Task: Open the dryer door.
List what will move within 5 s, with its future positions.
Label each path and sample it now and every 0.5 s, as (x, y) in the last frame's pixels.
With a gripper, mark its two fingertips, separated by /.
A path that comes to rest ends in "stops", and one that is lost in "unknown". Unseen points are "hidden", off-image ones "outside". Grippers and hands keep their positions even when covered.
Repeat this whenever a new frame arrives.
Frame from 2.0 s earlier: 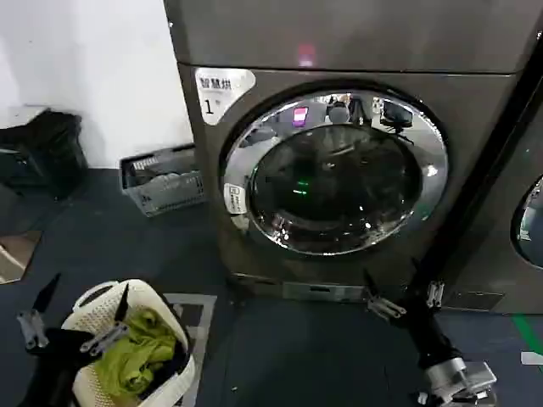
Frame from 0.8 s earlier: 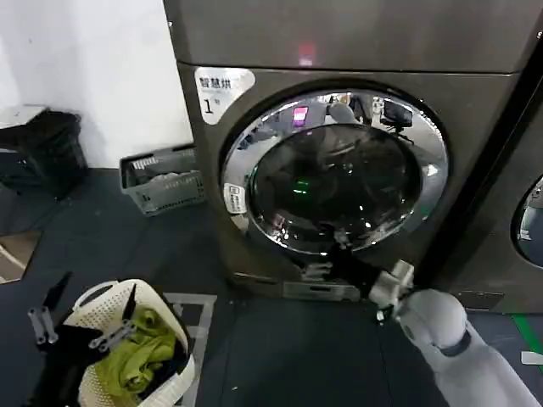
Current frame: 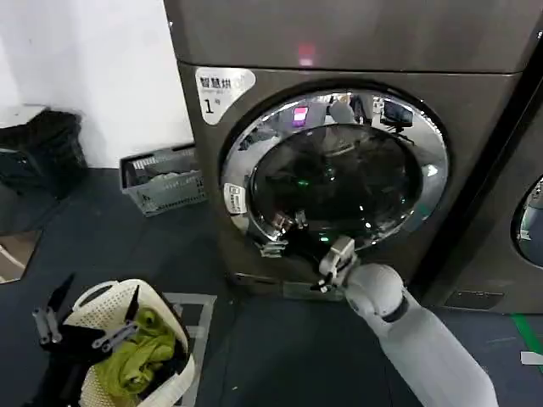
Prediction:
round chrome and glass dryer door: (336, 172) (336, 172) (337, 173) (336, 181) (335, 191) (338, 203) (344, 218) (352, 232) (355, 236) stops
left gripper: (75, 273)/(139, 285) (81, 276)/(144, 288) (80, 277)/(143, 288) (69, 273)/(132, 283) (56, 268)/(120, 276) (67, 235)/(122, 250) (107, 207)/(149, 225) (157, 195)/(187, 213) (211, 202)/(235, 226) (264, 219)/(282, 250) (297, 230)/(307, 266)
right gripper: (245, 233)/(275, 206) (229, 230)/(258, 202) (217, 224)/(250, 193) (218, 247)/(247, 206) (222, 278)/(244, 223) (236, 311)/(255, 248) (263, 352)/(281, 279) (293, 381)/(309, 298) (323, 373)/(340, 297) (389, 339)/(398, 287) (498, 333)/(493, 287)

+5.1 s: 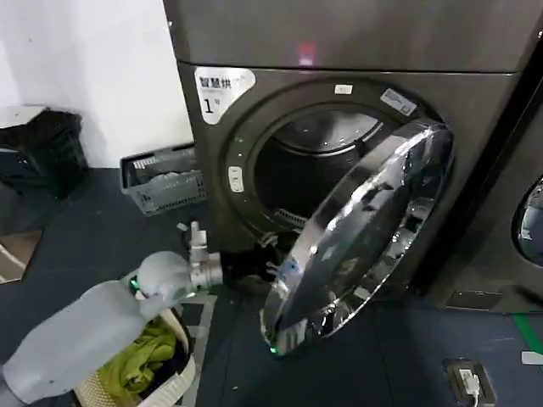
round chrome and glass dryer door: (357, 237) (385, 261) (438, 273) (475, 275) (499, 272) (515, 267) (524, 262) stops
left gripper: (304, 232)/(312, 270) (332, 248)/(344, 290) (370, 260)/(387, 306) (410, 274)/(430, 323) (440, 276)/(464, 324) (460, 267)/(485, 312) (477, 258)/(507, 302) (472, 253)/(503, 295) (483, 254)/(512, 300) (459, 248)/(488, 296) (379, 248)/(401, 294)

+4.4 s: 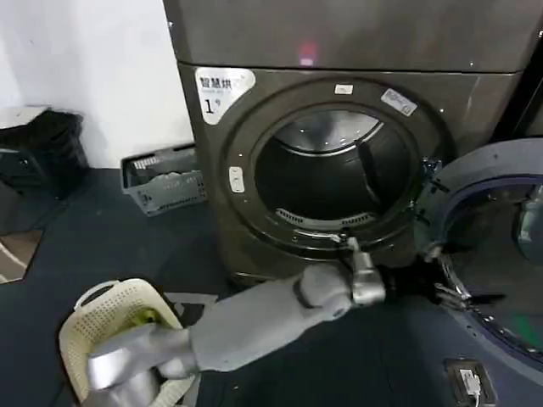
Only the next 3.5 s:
left gripper: (475, 248)/(506, 297) (395, 248)/(419, 295) (315, 249)/(332, 293) (225, 256)/(238, 298) (139, 287)/(145, 332) (111, 293)/(115, 337) (94, 300)/(96, 344) (89, 306)/(88, 349)

